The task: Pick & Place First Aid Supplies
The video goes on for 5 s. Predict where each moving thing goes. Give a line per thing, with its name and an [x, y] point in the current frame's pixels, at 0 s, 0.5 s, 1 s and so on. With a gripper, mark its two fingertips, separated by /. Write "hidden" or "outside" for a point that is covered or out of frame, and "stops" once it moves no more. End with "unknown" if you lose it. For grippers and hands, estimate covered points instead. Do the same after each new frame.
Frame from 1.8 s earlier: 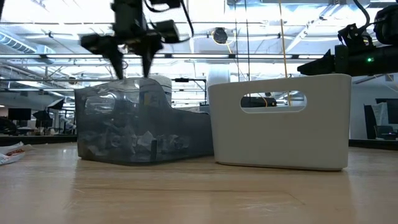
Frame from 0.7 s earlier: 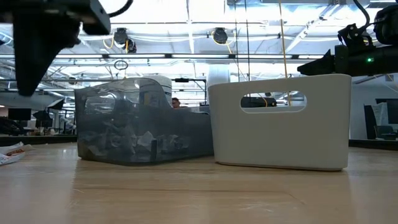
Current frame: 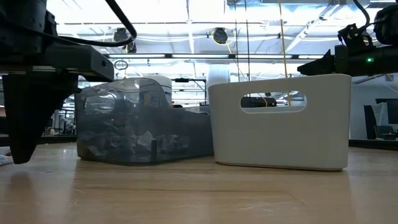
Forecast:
translucent grey plastic bin: [144, 123] [135, 119] [139, 121] [142, 123] stops
white and red packet: [6, 159] [5, 144] hidden hidden hidden hidden [15, 148] [12, 122] [9, 75] [95, 60] [139, 77]
robot's left gripper: outside/[17, 165] outside outside outside outside outside outside outside outside [82, 62]/[82, 62] [141, 75]/[141, 75]

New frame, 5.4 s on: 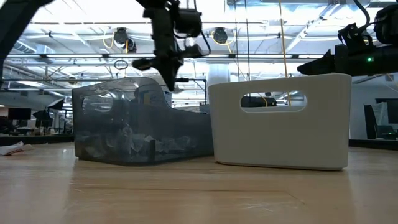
white and red packet: [15, 150] [15, 150] [15, 150] [15, 150] [15, 150] [15, 150] [15, 150] [15, 150] [15, 149] [17, 138] [36, 95]
robot's left gripper: [169, 90]/[169, 90] [180, 110]/[181, 110] [174, 117]/[185, 116] [177, 98]/[190, 94] [150, 90]/[156, 84] [78, 88]/[76, 78] [23, 108]/[13, 100] [9, 143]/outside outside outside [16, 93]/[16, 93]

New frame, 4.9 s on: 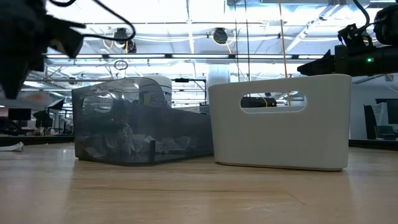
white and red packet: [26, 98] [76, 84] hidden hidden hidden hidden hidden hidden hidden hidden hidden
robot's left gripper: [9, 102]/[9, 102] [62, 85]/[62, 85] [143, 92]/[143, 92] [171, 98]/[172, 98] [177, 118]/[178, 118] [175, 119]/[183, 118] [172, 115]/[186, 112] [167, 103]/[169, 99] [121, 101]/[109, 95] [65, 110]/[37, 104] [57, 117]/[48, 111]

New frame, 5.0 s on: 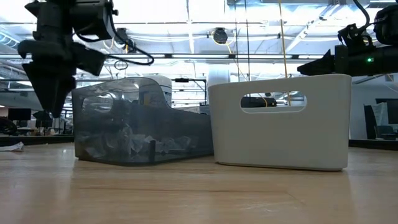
white and red packet: [10, 147] [10, 147] [9, 147] [9, 146] [9, 141] [12, 125] [52, 93] [101, 93] hidden hidden hidden
robot's left gripper: [57, 117]/[48, 111] [33, 126]/[52, 123] [3, 132]/[41, 132] outside/[29, 151] [4, 152]/[13, 152] [21, 134]/[22, 134] [55, 101]/[56, 101] [113, 103]/[113, 103] [157, 106]/[157, 106] [176, 108]/[177, 108] [175, 109]/[183, 108]

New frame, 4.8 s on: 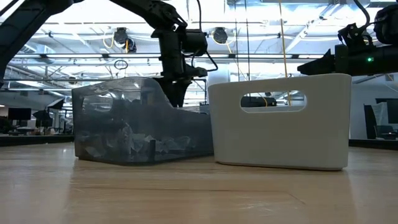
robot's left gripper: [178, 109]/[181, 108] [175, 108]/[186, 105] [150, 102]/[157, 98] [97, 96]/[100, 91] [1, 97]/outside outside outside outside outside outside [16, 99]/[16, 99]

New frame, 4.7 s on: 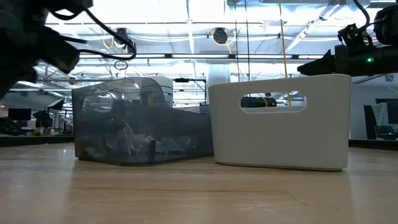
white and red packet: hidden hidden [83, 87] [137, 98] hidden hidden hidden hidden hidden hidden hidden
robot's left gripper: outside [48, 91]/[48, 91] [91, 87]/[91, 87] [151, 92]/[151, 92] [172, 106]/[172, 106] [181, 114]/[184, 114] [166, 104]/[182, 102] [128, 99]/[149, 98] [61, 101]/[91, 103] outside/[11, 124] outside

